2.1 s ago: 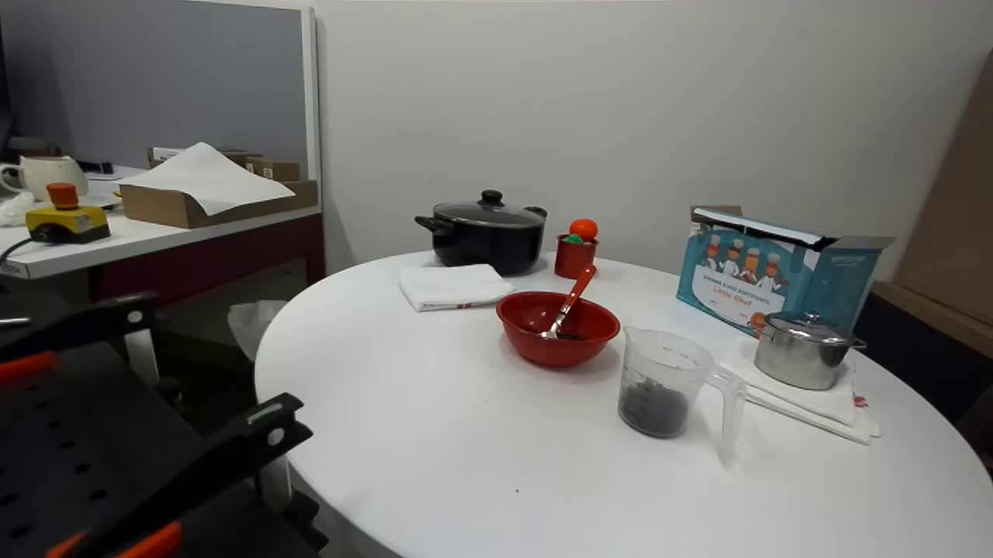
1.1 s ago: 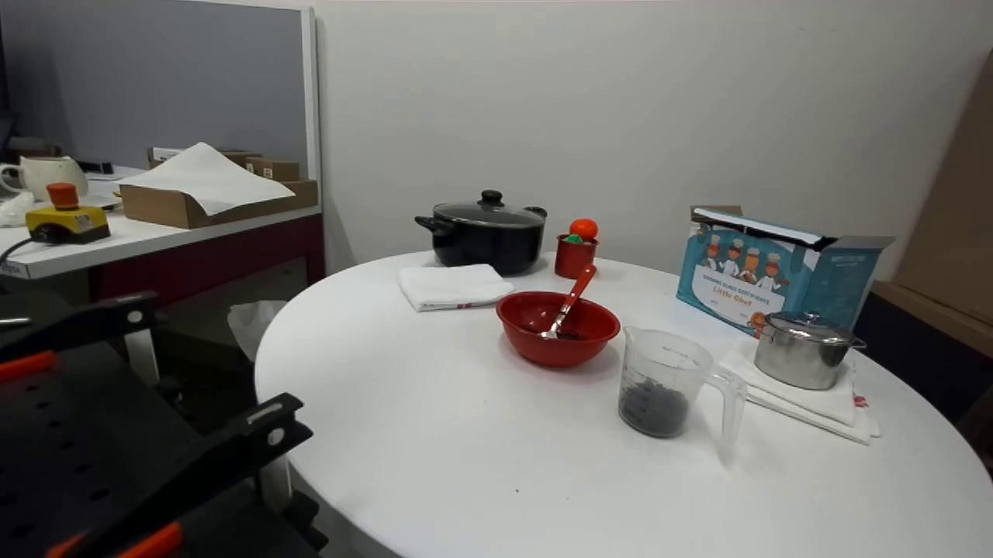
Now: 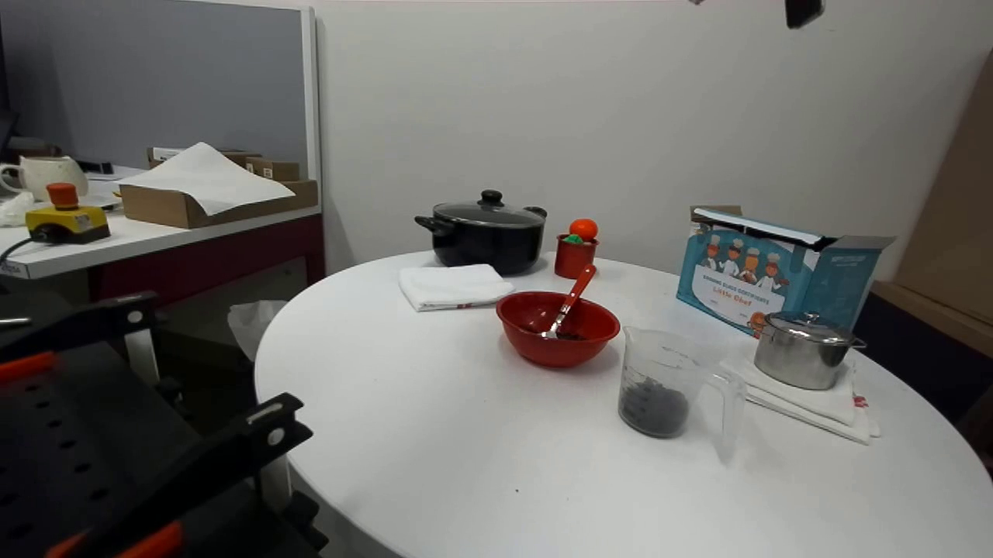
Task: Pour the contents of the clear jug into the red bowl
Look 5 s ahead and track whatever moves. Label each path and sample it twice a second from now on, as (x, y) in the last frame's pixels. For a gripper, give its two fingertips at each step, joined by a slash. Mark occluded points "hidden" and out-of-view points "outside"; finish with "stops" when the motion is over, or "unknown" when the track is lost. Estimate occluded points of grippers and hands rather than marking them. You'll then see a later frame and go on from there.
clear measuring jug: (670, 386) (670, 386) (670, 386) (670, 386) (670, 385) (669, 385) (669, 375) (672, 338) (667, 296) (604, 216) (571, 214)
dark beans: (653, 409) (653, 409) (653, 409) (653, 409) (653, 409) (653, 409) (654, 400) (657, 364) (652, 323) (600, 250) (578, 251)
gripper: (804, 24)/outside (915, 107)/(827, 92) (867, 243)/(799, 235) (807, 313)/(756, 320) (773, 358)/(724, 369) (759, 397)/(717, 408) (728, 432)/(714, 437) (724, 419)/(710, 423) (741, 327)/(725, 327) (683, 202)/(665, 197) (612, 168)/(589, 166)

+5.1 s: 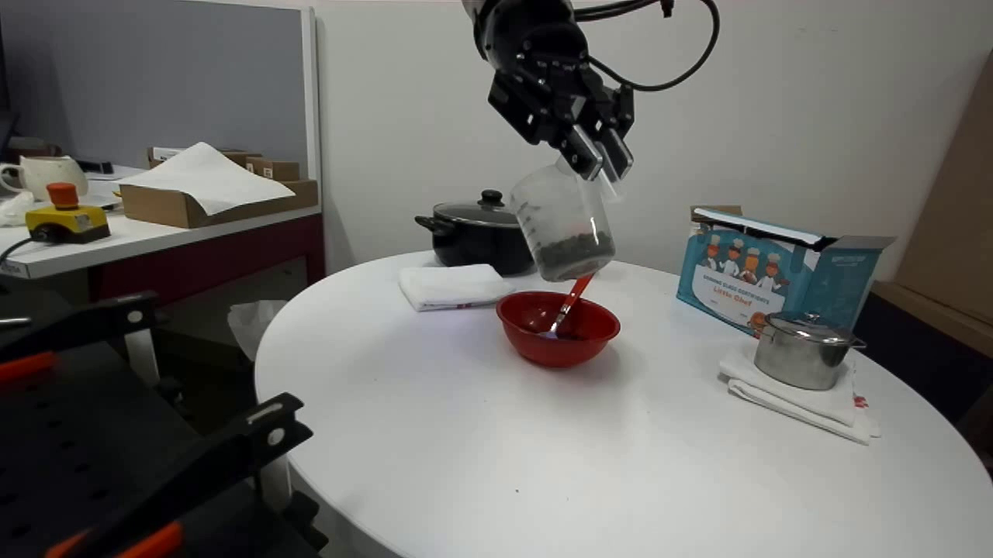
clear measuring jug: (565, 219) (567, 269) (580, 259) (596, 247) (613, 234) (625, 221) (635, 207) (643, 193) (649, 179) (653, 163) (654, 143)
dark beans: (574, 256) (574, 306) (588, 293) (607, 277) (626, 262) (637, 246) (645, 230) (649, 217) (650, 207) (622, 239) (569, 313)
gripper: (620, 175)/(595, 175) (612, 225)/(583, 223) (621, 219)/(597, 218) (663, 221)/(643, 220) (667, 194)/(653, 195) (643, 161)/(634, 163) (650, 146)/(646, 147) (650, 131)/(649, 130) (646, 114)/(646, 111) (647, 91)/(650, 87) (636, 72)/(642, 67)

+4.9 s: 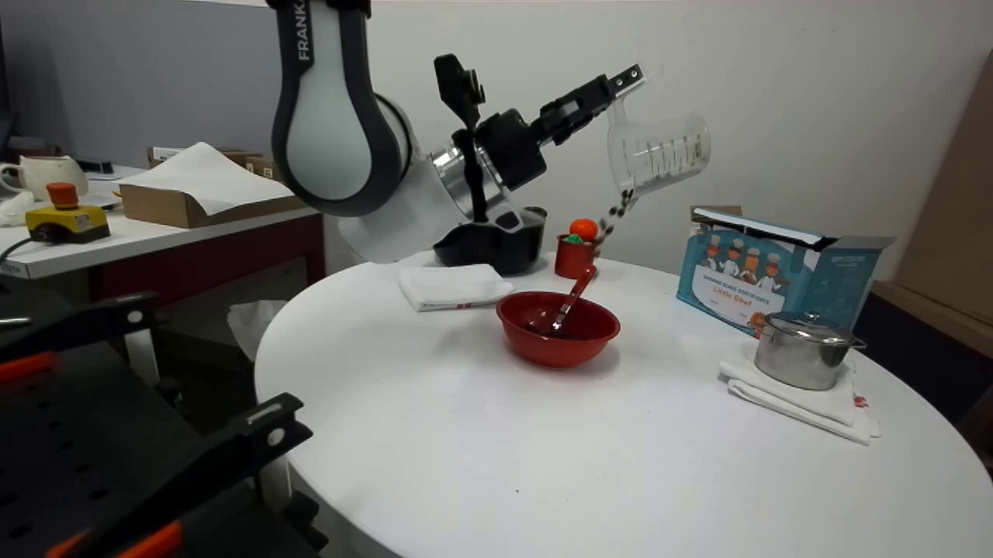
clear measuring jug: (656, 146) (639, 122) (630, 103) (668, 125) (714, 153) (760, 181) (750, 175) (736, 166) (700, 89) (683, 89) (711, 142)
dark beans: (571, 310) (558, 329) stops
gripper: (639, 74)/(644, 69) (616, 55)/(623, 49) (600, 34)/(609, 27) (647, 47)/(653, 40) (734, 76)/(739, 67) (787, 86)/(790, 70) (857, 102)/(861, 76) (869, 86)/(874, 47) outside (822, 38)/outside (843, 128)/(822, 112)

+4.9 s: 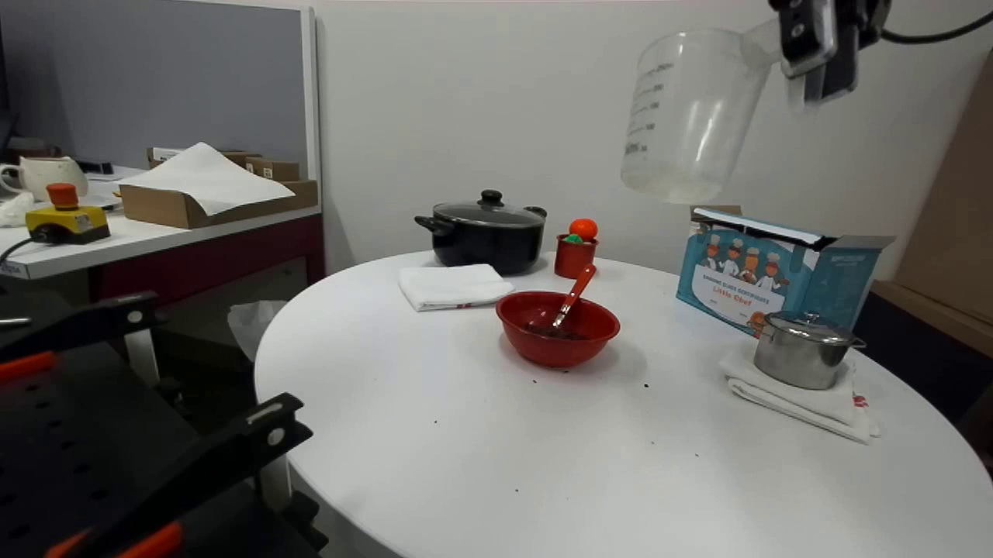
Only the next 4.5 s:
clear measuring jug: (701, 115) (739, 218) (776, 321) (787, 407) (698, 415) (701, 424) (703, 432) stops
gripper: (827, 100)/(807, 75) (853, 214)/(825, 212) (831, 361)/(795, 363) (804, 465)/(763, 458) (675, 448)/(644, 435) (670, 467)/(640, 451) (692, 485)/(614, 443) (743, 329)/(619, 290) (701, 79)/(583, 58) (554, 7)/outside

